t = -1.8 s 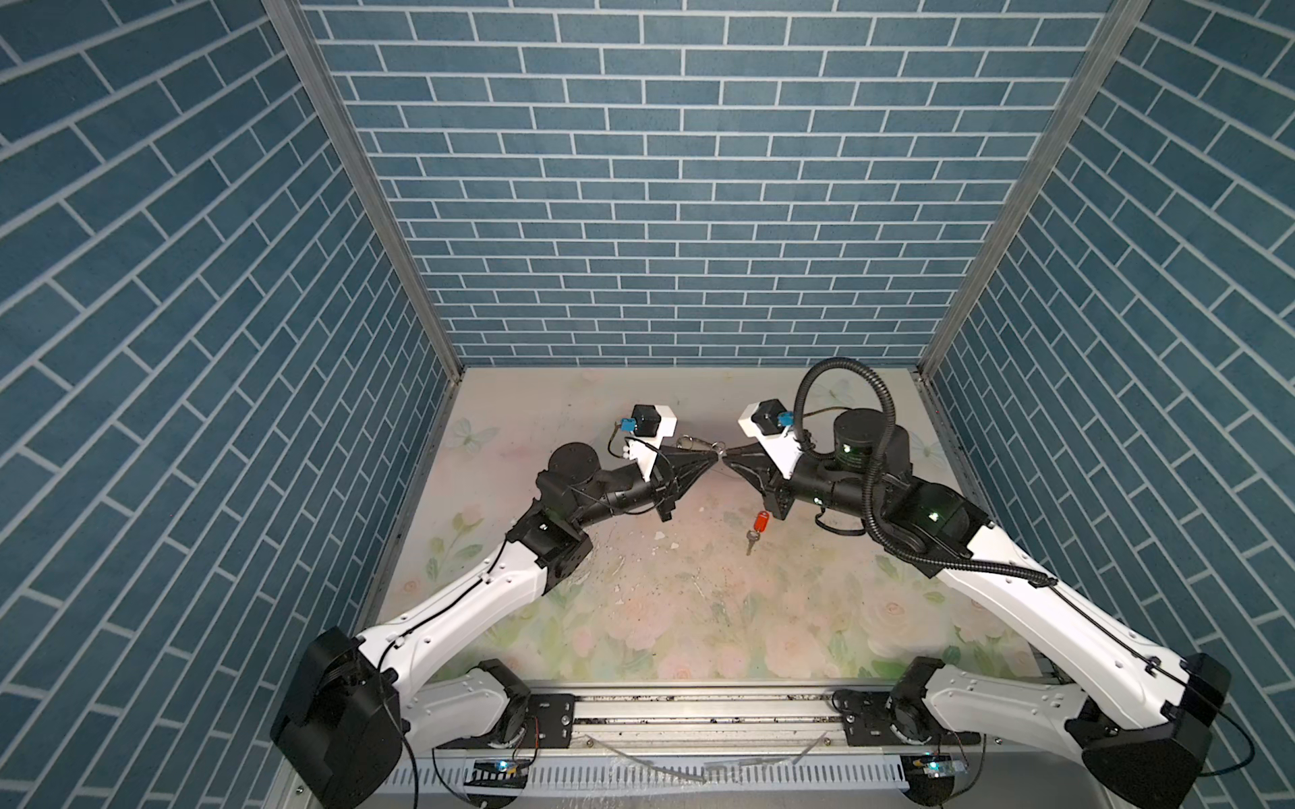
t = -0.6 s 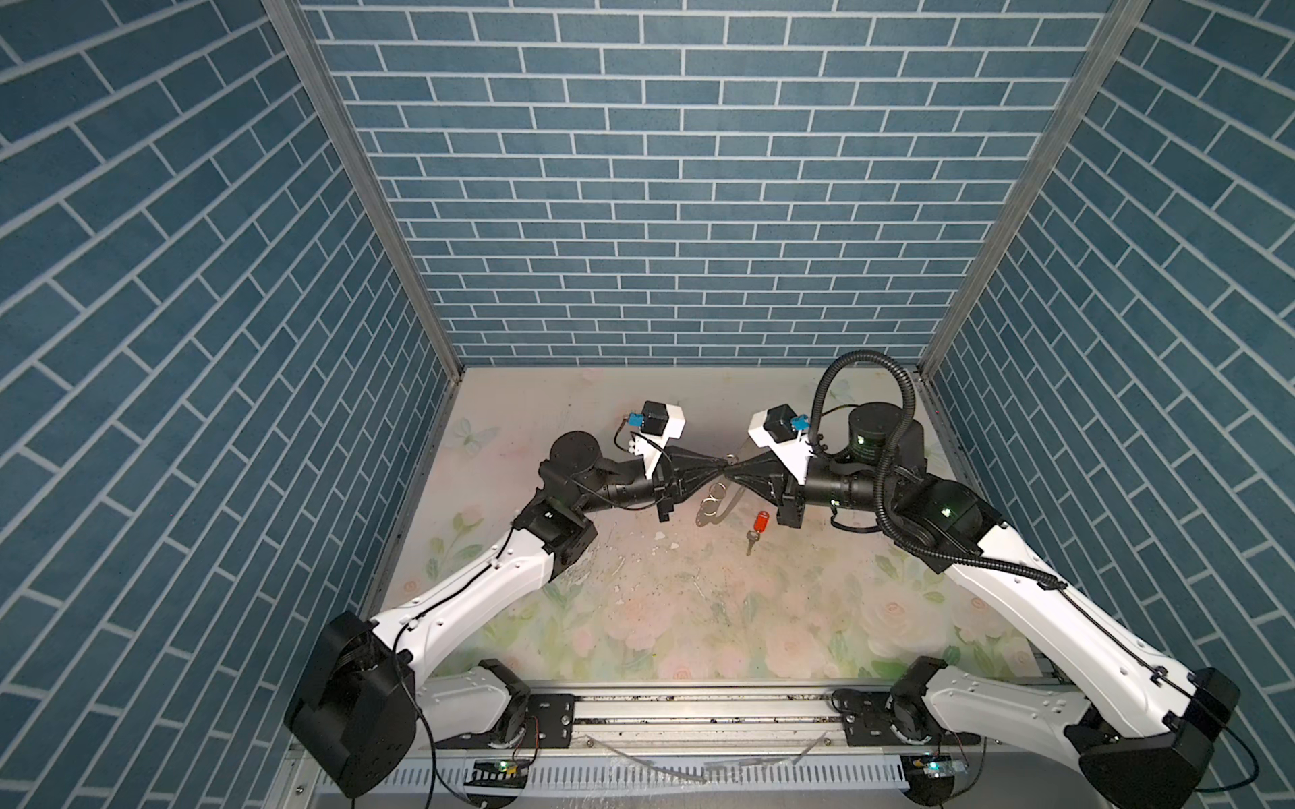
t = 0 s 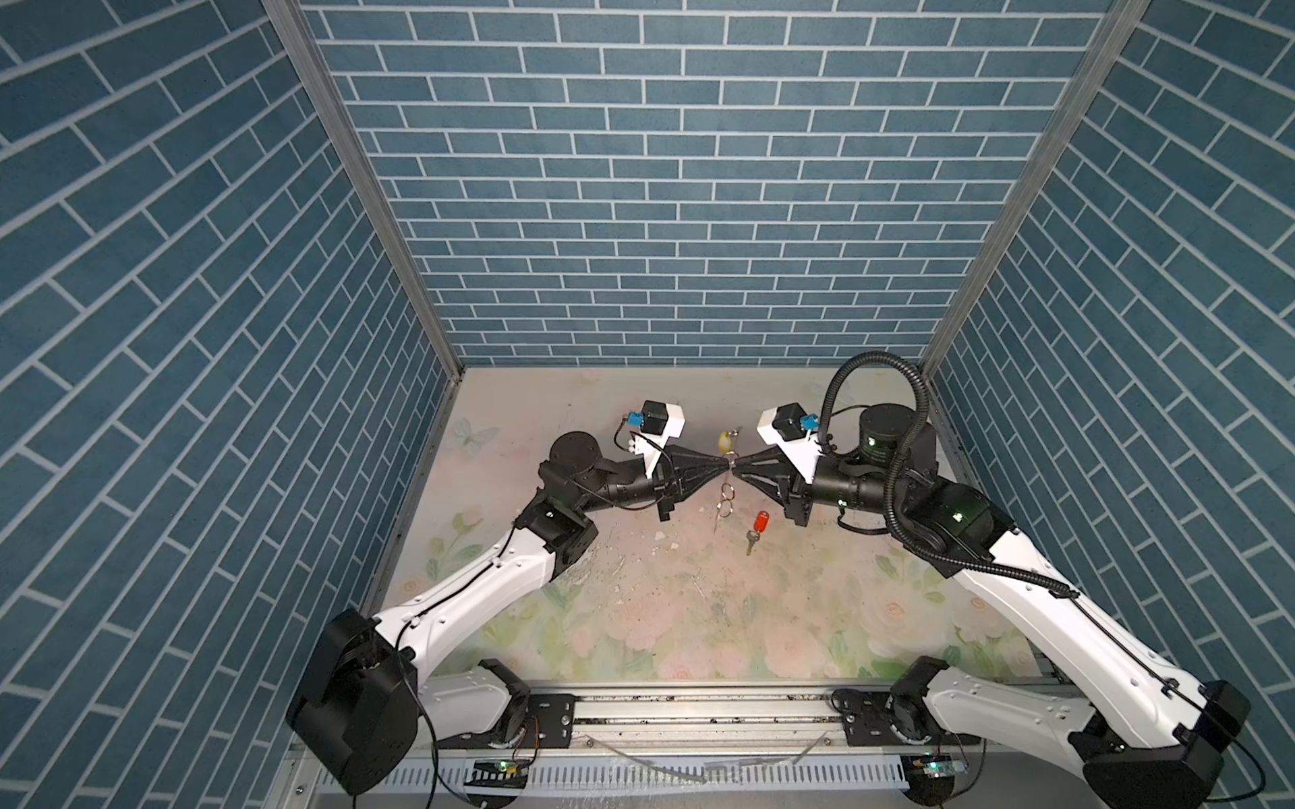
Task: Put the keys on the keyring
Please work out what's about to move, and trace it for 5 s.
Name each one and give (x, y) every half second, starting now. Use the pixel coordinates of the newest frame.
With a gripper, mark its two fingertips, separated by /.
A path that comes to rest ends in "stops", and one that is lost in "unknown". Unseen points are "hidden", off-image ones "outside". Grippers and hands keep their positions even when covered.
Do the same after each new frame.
metal keyring holder with rings: (728, 479) (731, 479) (731, 483) (731, 483) (728, 485) (726, 492) (722, 500) (719, 508) (721, 508) (723, 507) (713, 502)
key with yellow tag: (726, 441) (706, 441) (716, 447) (718, 447) (712, 446) (703, 453) (719, 467) (728, 473) hidden hidden hidden
robot's right gripper: (735, 468)/(737, 462) (735, 467)/(739, 457) (732, 468)/(735, 462) (732, 468)/(733, 466) (732, 469)/(732, 469) (730, 474)/(730, 474) (730, 485)/(730, 485) (728, 493)/(728, 493) (727, 494)/(727, 494) (729, 490)/(729, 490) (745, 483)/(748, 472)

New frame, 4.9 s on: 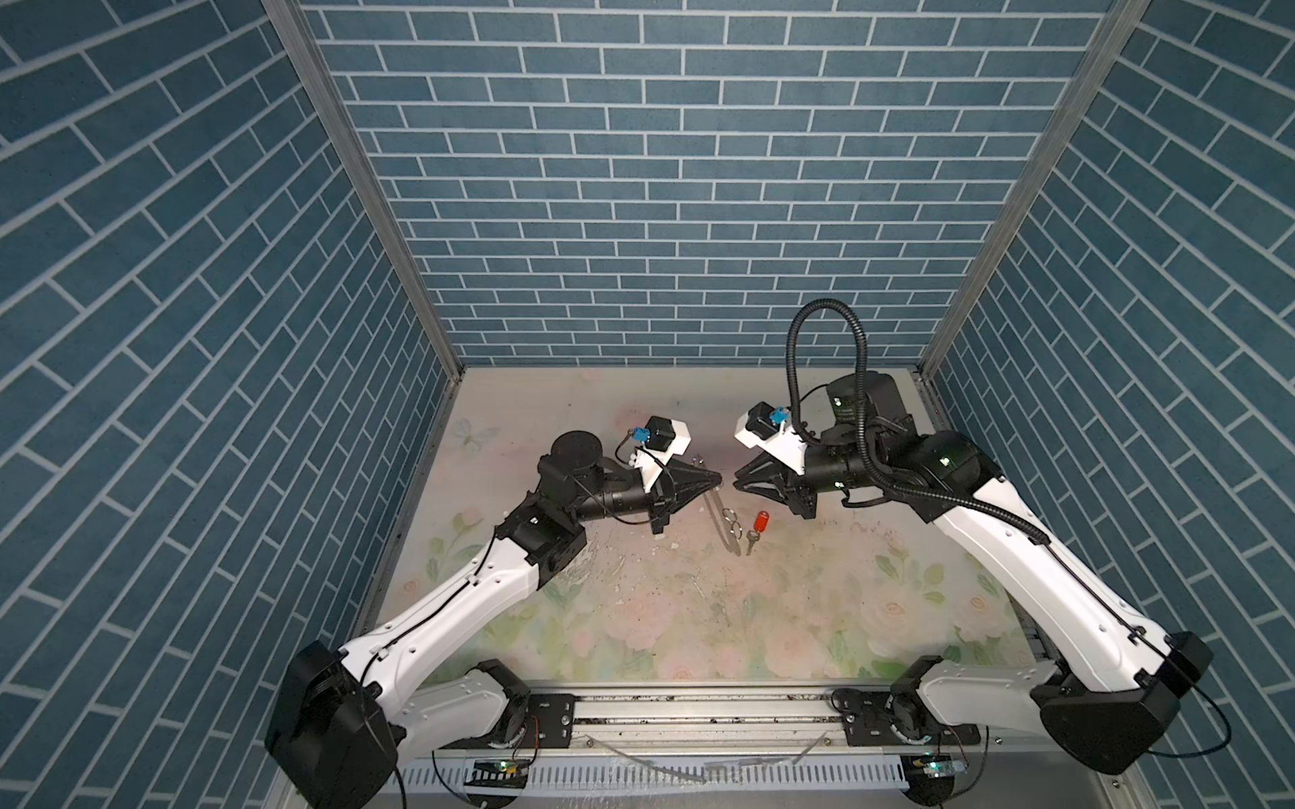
metal keyring holder with rings: (718, 506) (703, 493) (710, 487) (713, 483) (716, 477) (717, 472) (722, 467) (718, 467) (717, 467) (717, 470) (725, 477)
key with yellow tag: hidden hidden hidden (676, 453) (681, 449) (699, 433) (696, 432) (710, 427) hidden (761, 453) (761, 455)
robot's left gripper: (720, 479)/(720, 479) (705, 467)/(705, 467) (707, 470)/(707, 470) (711, 458)/(711, 458) (714, 453)/(714, 453) (720, 448)/(720, 448) (723, 446)/(723, 446) (727, 441)/(727, 441) (736, 441)/(736, 441) stops
robot's right gripper: (736, 484)/(738, 477) (741, 472)/(747, 461) (722, 469)/(726, 462) (719, 466)/(721, 461) (721, 456)/(723, 451) (719, 457)/(720, 455) (721, 455)/(722, 452) (723, 453)/(724, 449) (724, 455)/(726, 449) (724, 462)/(727, 453) (734, 469)/(736, 462)

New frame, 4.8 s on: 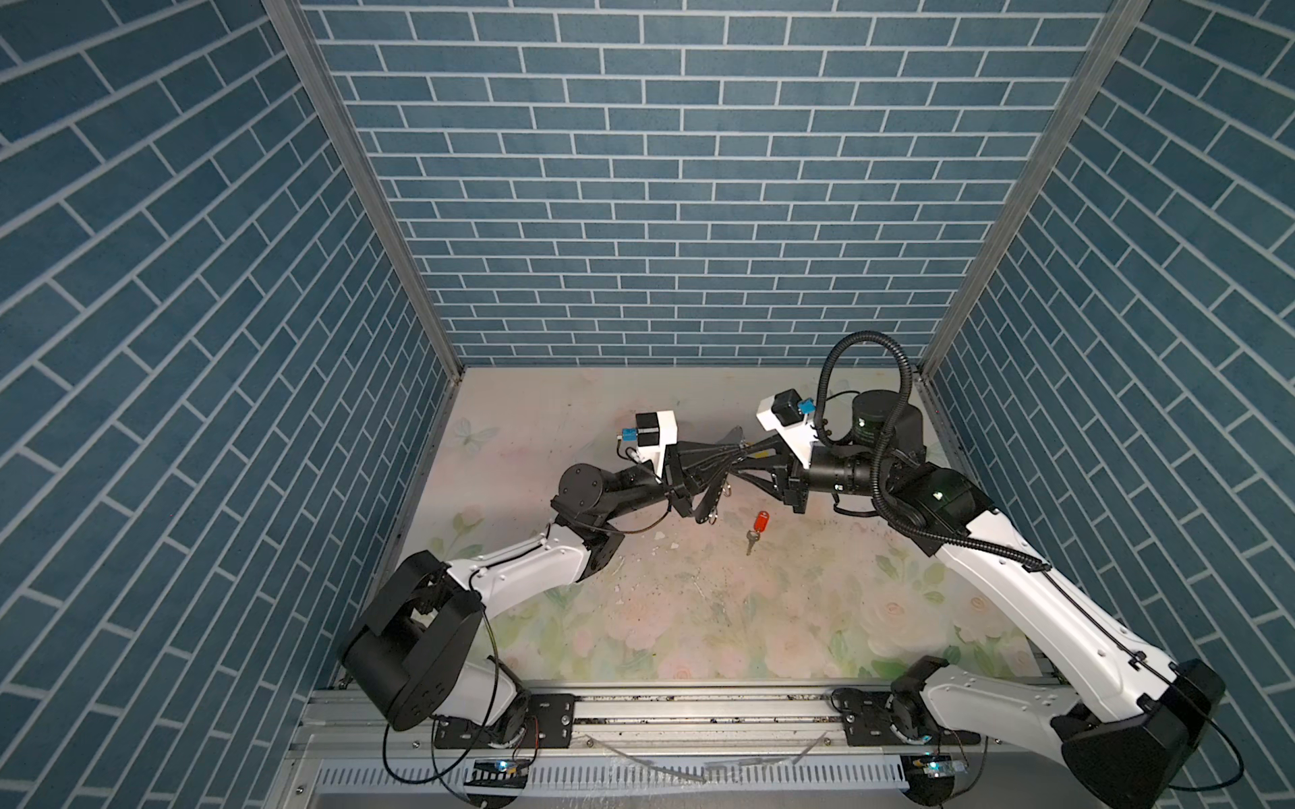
metal keyring holder with rings: (718, 475) (735, 479) (736, 482) (735, 483) (733, 480) (725, 468) (728, 478) (723, 483) (717, 487) (726, 496) (722, 503)
key with yellow tag: (761, 455) hidden hidden (749, 449) (734, 447) hidden hidden hidden hidden hidden hidden
robot's left gripper: (739, 450)/(739, 450) (736, 448)/(736, 448) (739, 455)/(739, 455) (743, 456)/(743, 456) (720, 434)/(724, 447) (703, 439)/(712, 451) (706, 466)/(717, 481) (708, 456)/(720, 473) (721, 459)/(727, 470) (727, 469)/(727, 469) (723, 478)/(723, 478)

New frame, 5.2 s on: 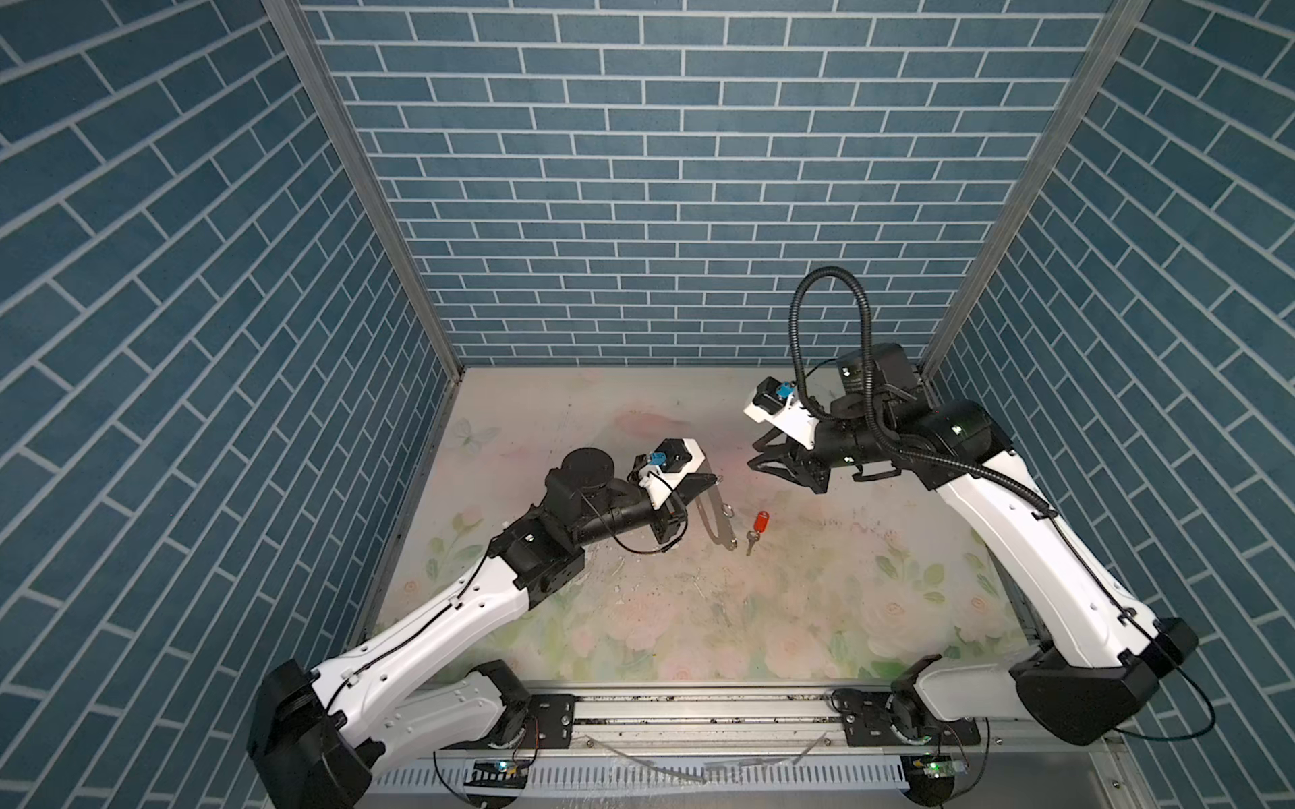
metal keyring holder with rings: (714, 506) (708, 502) (713, 506) (709, 510) (709, 512) (709, 512) (710, 512) (709, 513) (713, 519) (722, 529) (721, 535)
key with red tag: (757, 532) (757, 532) (757, 532) (757, 532) (757, 532) hidden hidden hidden hidden (735, 515) (735, 498)
robot's left gripper: (716, 479)/(716, 479) (704, 473)/(704, 473) (706, 480)/(706, 480) (704, 486)/(704, 486) (702, 486)/(702, 486) (702, 486)/(702, 486) (703, 489)/(703, 489) (702, 489)/(702, 489) (709, 492)/(709, 492) (720, 504)/(720, 504) (721, 509)/(721, 509)
robot's right gripper: (750, 464)/(754, 449) (752, 469)/(766, 461) (761, 509)/(778, 508) (752, 520)/(766, 520) (754, 527)/(762, 527) (756, 529)/(759, 529) (754, 532)/(760, 532) (756, 534)/(758, 534) (758, 513)/(758, 513) (734, 501)/(734, 501) (738, 485)/(738, 485)

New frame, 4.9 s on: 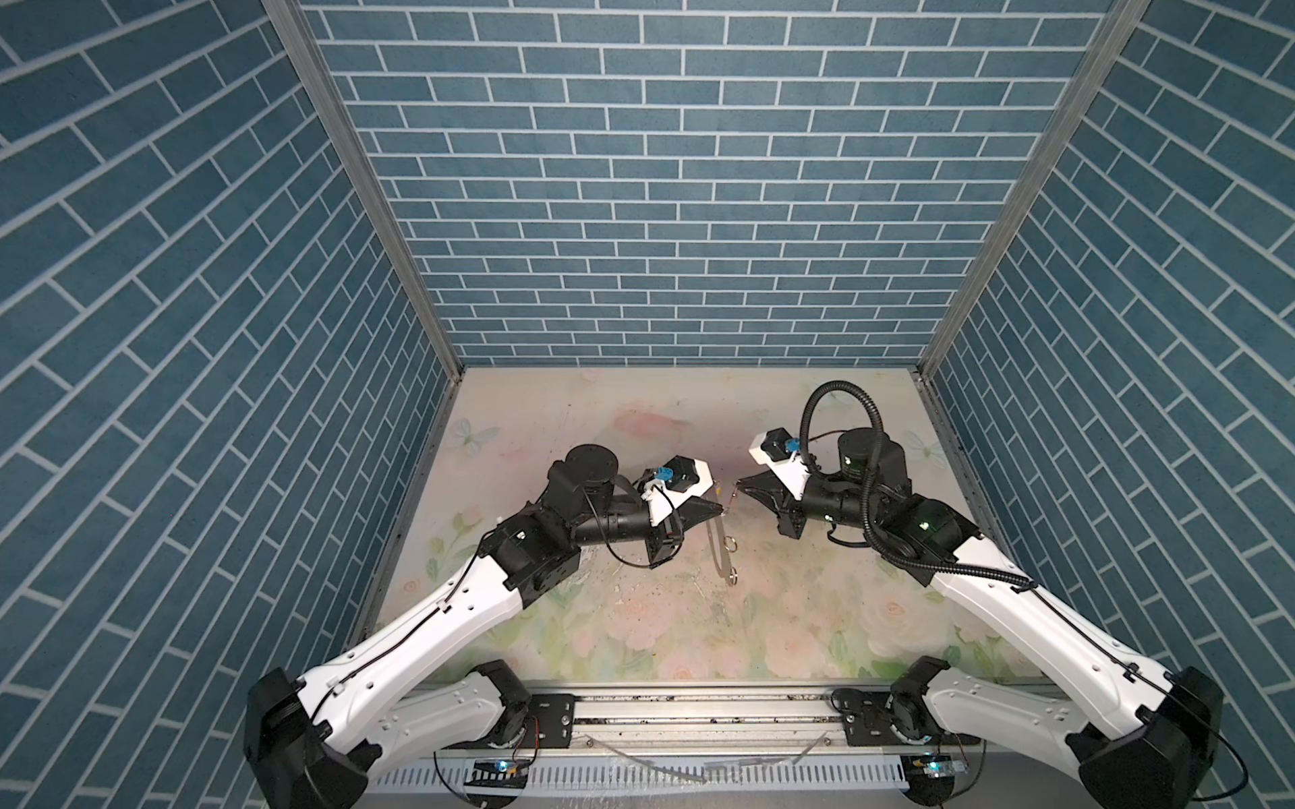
key with red tag: (735, 496) (735, 510) stops
robot's right gripper: (739, 484)/(739, 484) (738, 496)/(738, 496) (740, 505)/(740, 505) stops

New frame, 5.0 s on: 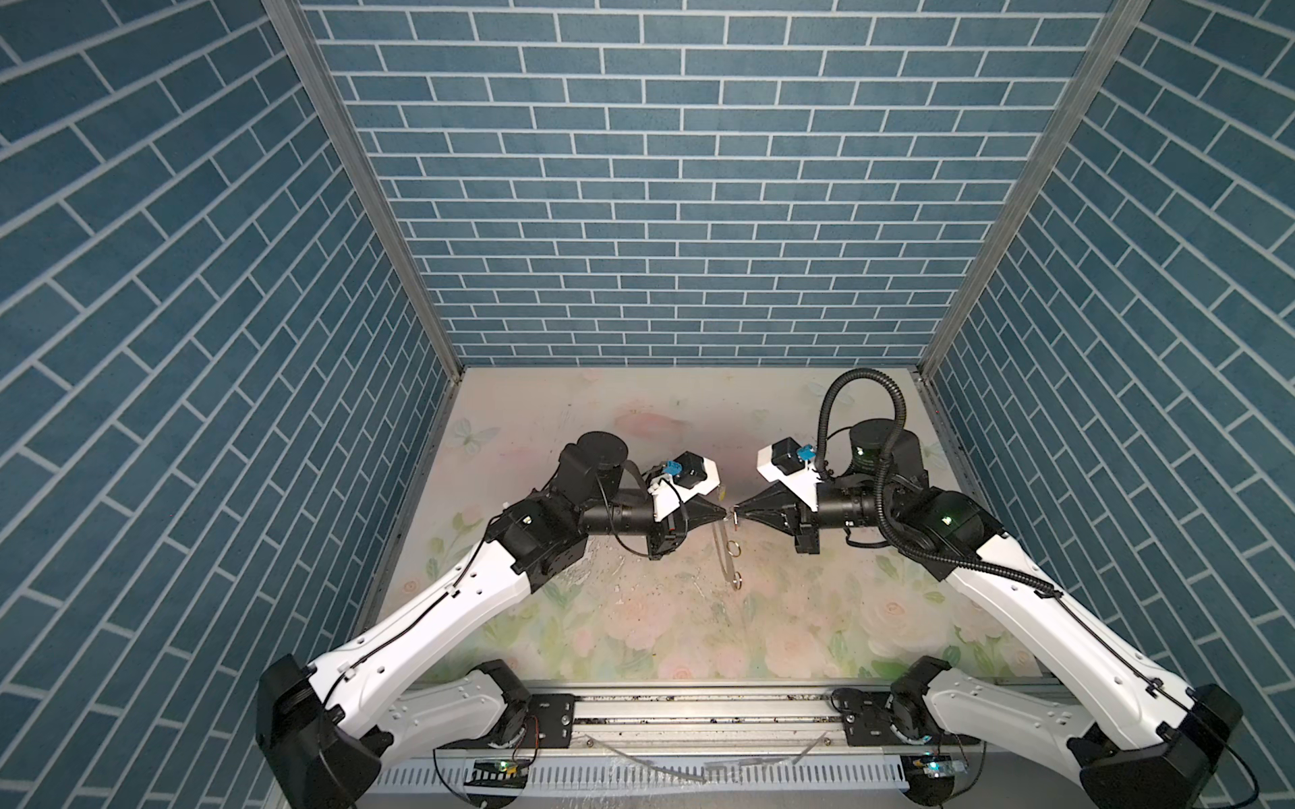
metal keyring holder with rings: (724, 538) (726, 539) (725, 539) (722, 538) (709, 517) (716, 512) stops
key with red tag: (735, 520) (735, 521) (733, 525) (731, 532) (740, 496) (733, 484) stops
robot's left gripper: (724, 514)/(724, 514) (725, 514)/(725, 514) (724, 514)/(724, 514) (723, 512)/(723, 512) (711, 497)/(711, 497) (716, 482)/(716, 482) stops
robot's right gripper: (738, 510)/(738, 510) (738, 511)/(738, 511) (737, 513)/(737, 513) (735, 518)/(735, 518) (747, 495)/(747, 495) (741, 470)/(741, 470) (735, 474)/(735, 474) (734, 481)/(734, 481) stops

